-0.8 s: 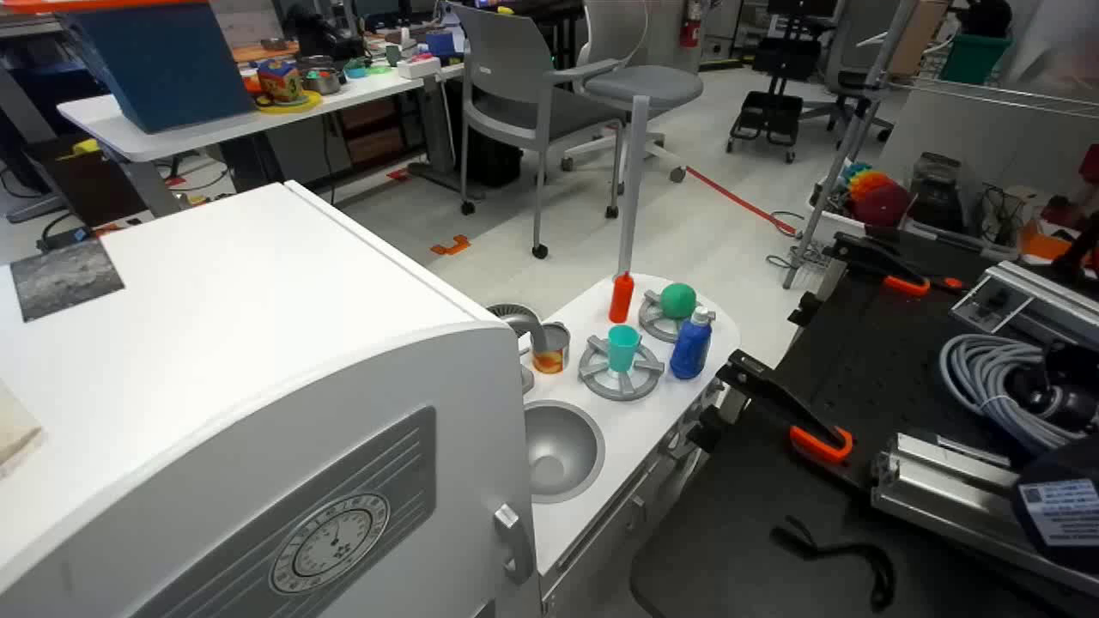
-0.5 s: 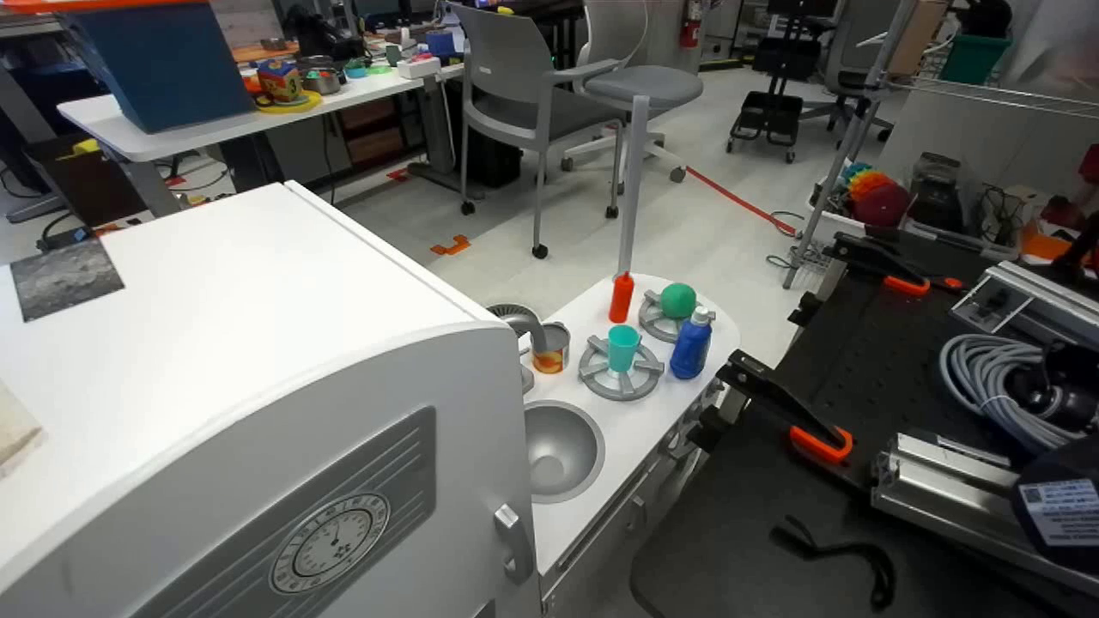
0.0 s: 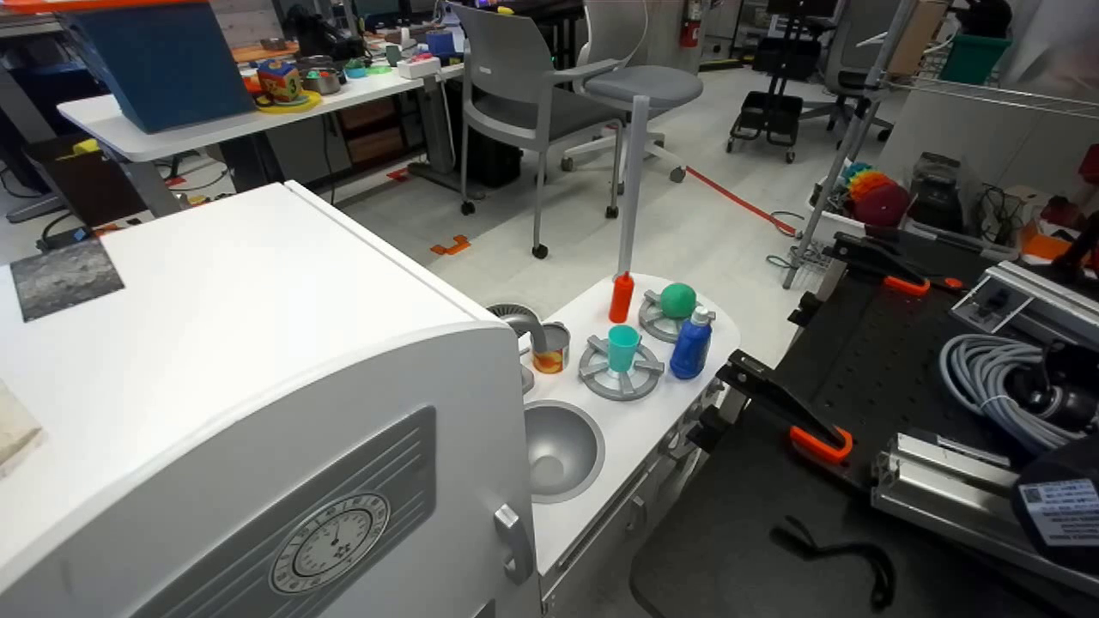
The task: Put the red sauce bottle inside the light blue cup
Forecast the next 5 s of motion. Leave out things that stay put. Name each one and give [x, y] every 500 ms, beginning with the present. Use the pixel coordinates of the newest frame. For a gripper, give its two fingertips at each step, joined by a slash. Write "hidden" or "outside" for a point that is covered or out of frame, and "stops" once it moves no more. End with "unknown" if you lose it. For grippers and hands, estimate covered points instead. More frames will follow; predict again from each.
gripper: outside outside outside [676, 101]/[624, 116] [653, 203]/[608, 223] [664, 258]/[622, 281] [658, 268]/[617, 289] [642, 278]/[608, 295] [631, 289]/[614, 298] [611, 282]/[594, 291] [608, 282]/[589, 292]

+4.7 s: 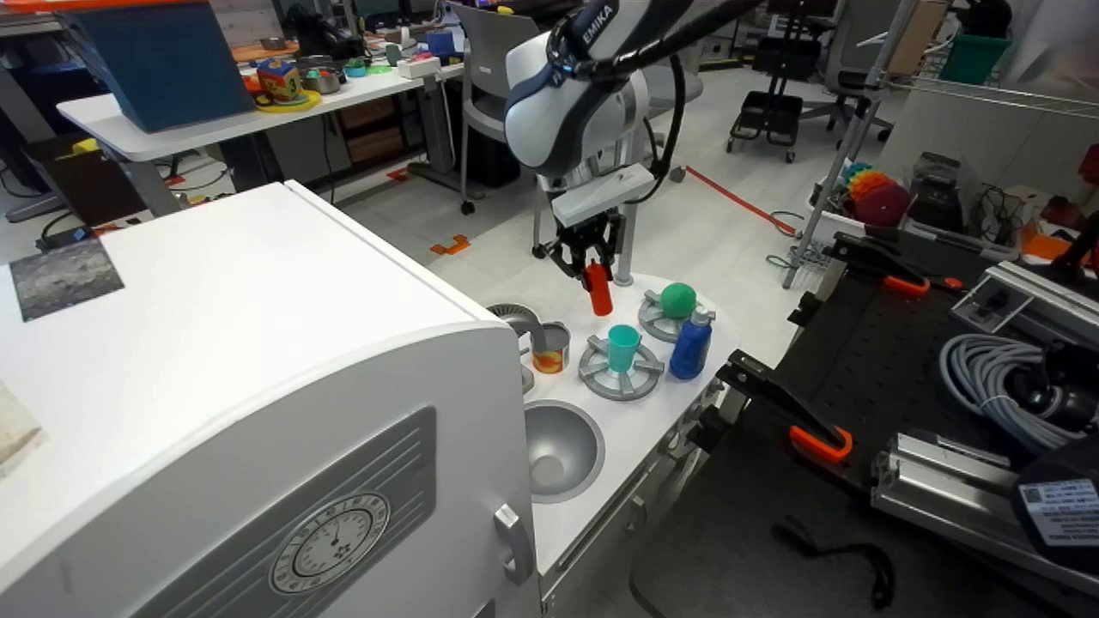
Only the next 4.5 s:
red sauce bottle: [598, 288] [612, 297] [626, 306] [638, 314] [630, 314] [615, 312] [618, 324] [621, 335] stops
gripper: [609, 280]/[591, 289] [611, 286]/[592, 296] [644, 305]/[625, 318] [648, 302]/[630, 316] [639, 302]/[622, 317] [623, 300]/[607, 315] [625, 314]/[611, 329] [628, 325]/[614, 340] [634, 323]/[609, 350] [650, 322]/[617, 359]

